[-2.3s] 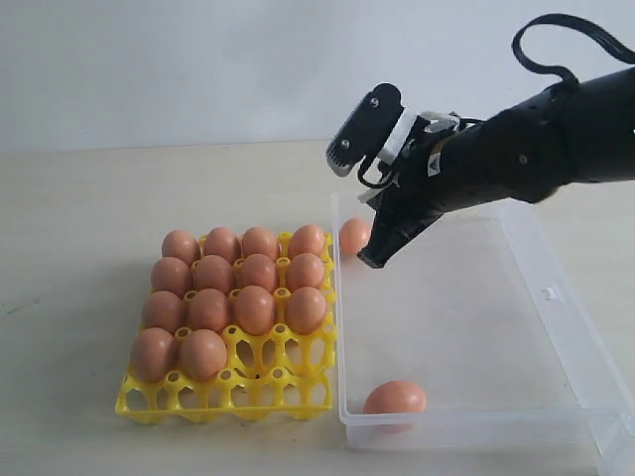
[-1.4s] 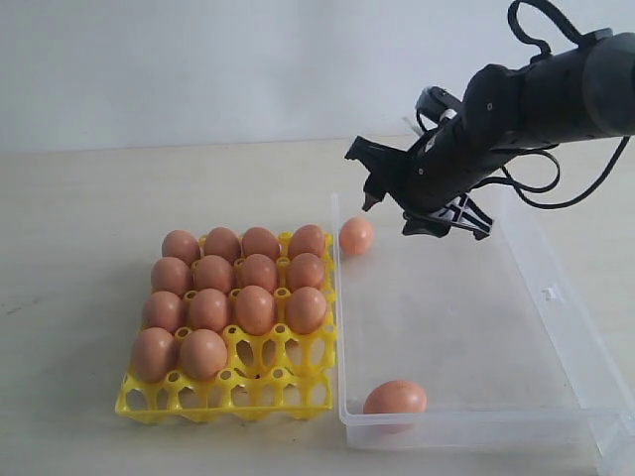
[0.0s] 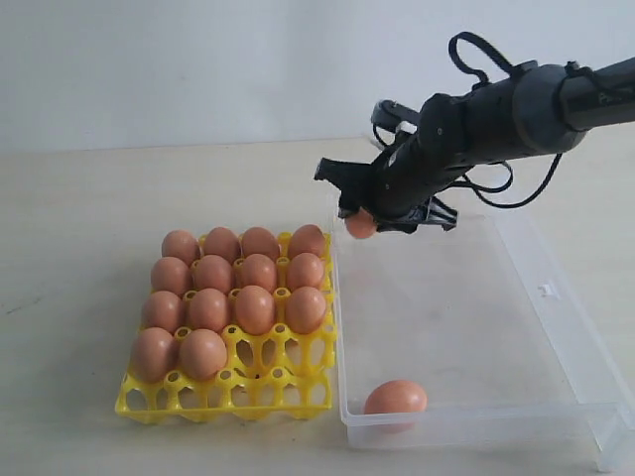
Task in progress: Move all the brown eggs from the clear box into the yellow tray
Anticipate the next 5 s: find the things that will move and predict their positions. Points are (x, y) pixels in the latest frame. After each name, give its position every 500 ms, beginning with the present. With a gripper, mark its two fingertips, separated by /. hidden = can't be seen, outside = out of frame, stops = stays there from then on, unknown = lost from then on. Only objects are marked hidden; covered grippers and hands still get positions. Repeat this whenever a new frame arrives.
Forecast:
brown egg: (361, 221) (302, 271) (250, 308) (244, 335) (240, 356) stops
brown egg: (395, 405) (395, 405) (395, 405) (391, 408) (388, 411) (388, 411) (388, 411) (388, 411) (387, 409) (386, 408) (363, 385)
robot's right gripper: (342, 213)/(378, 227) (263, 260)/(299, 237) (230, 321)/(262, 303) (212, 335)/(245, 324) (210, 314)/(252, 300) (280, 142)/(324, 144) (476, 190)/(507, 143) (435, 327)/(418, 275) (371, 406)/(358, 340) (380, 427)/(364, 363) (391, 424)/(377, 377)

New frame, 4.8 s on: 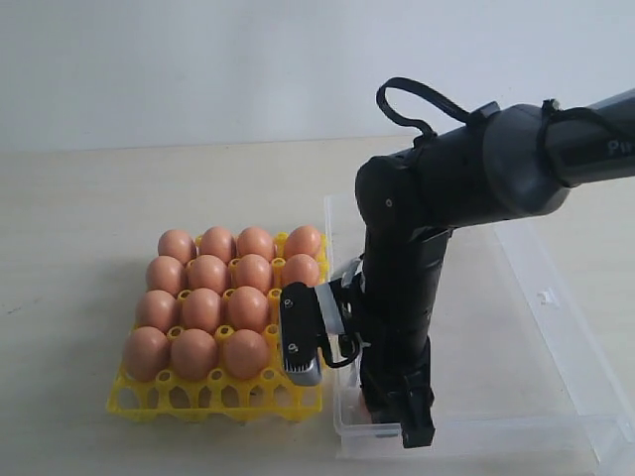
brown egg: (386, 407) (327, 352) (269, 297) (280, 322) hidden (298, 352) stops
robot's right gripper: (387, 435)/(373, 386) (326, 305)/(339, 259) (238, 311)/(273, 280) (252, 332)/(286, 304) (254, 332)/(298, 299) (327, 171)/(328, 170) outside outside outside outside outside

